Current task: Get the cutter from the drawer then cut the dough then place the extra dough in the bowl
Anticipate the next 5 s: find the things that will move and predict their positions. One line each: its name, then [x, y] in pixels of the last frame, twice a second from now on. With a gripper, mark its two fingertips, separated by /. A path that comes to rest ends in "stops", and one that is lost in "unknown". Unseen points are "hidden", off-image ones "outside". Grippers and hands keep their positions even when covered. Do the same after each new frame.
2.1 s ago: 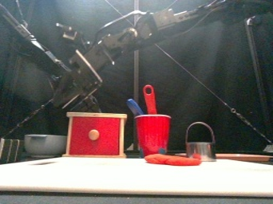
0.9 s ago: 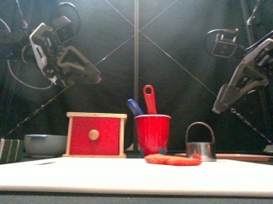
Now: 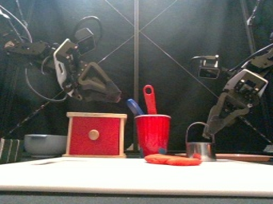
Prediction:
round metal cutter with handle: [201, 145] [191, 136] [184, 134] [178, 135] [171, 137] stops
robot's left gripper: [113, 94]/[113, 84] [113, 95]/[113, 84] [112, 96]/[112, 85] [112, 95]/[112, 84] [112, 97]/[112, 86] [112, 96]/[112, 86] [117, 108]/[115, 96] [136, 105]/[135, 96] [145, 112]/[147, 104] [147, 115]/[150, 109] [147, 118]/[149, 112]
robot's right gripper: [211, 123]/[206, 130] [207, 122]/[204, 127] [190, 91]/[184, 99] [185, 106]/[179, 112] [185, 115]/[178, 120] [187, 106]/[176, 116] [219, 84]/[207, 102] [202, 103]/[194, 117] [196, 106]/[189, 119] [194, 105]/[188, 119] [190, 108]/[185, 121]

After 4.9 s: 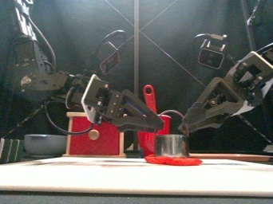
robot's left gripper: [147, 117]/[149, 111] [146, 119]/[148, 114] [146, 120]/[148, 116] [145, 121]/[146, 118] [144, 119]/[145, 116] [144, 123]/[145, 120] [142, 133]/[142, 132] [141, 137]/[141, 135] [141, 139]/[142, 138] [142, 136]/[143, 135] [142, 123]/[142, 119]
robot's right gripper: [190, 108]/[185, 121] [189, 110]/[185, 120] [188, 115]/[185, 124] [186, 116]/[184, 125] [188, 121]/[186, 129] [188, 125]/[187, 131] [186, 127]/[186, 133] [187, 131]/[187, 136] [189, 135]/[189, 141] [189, 135]/[189, 141] [184, 129]/[184, 138]

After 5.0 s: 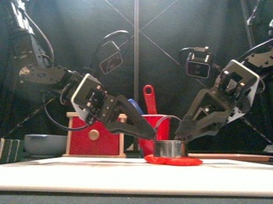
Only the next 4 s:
round metal cutter with handle: [171, 142] [171, 141] [180, 141] [180, 141] [181, 141] [180, 137] [177, 129] [174, 121] [172, 117]
red dough: [173, 161] [173, 161] [182, 160] [182, 160] [182, 161] [183, 158] [180, 151] [178, 145] [176, 141]
robot's left gripper: [142, 123]/[142, 119] [136, 126]/[135, 124] [142, 131]/[142, 129] [148, 136]/[149, 135] [148, 141]/[149, 140] [148, 141]/[149, 140] [147, 143]/[148, 143] stops
robot's right gripper: [184, 129]/[184, 138] [181, 125]/[181, 135] [177, 123]/[176, 133] [178, 124]/[176, 134] [179, 122]/[176, 132] [179, 118]/[176, 124] [178, 117]/[176, 123] [173, 106]/[171, 111] [179, 91]/[177, 97]

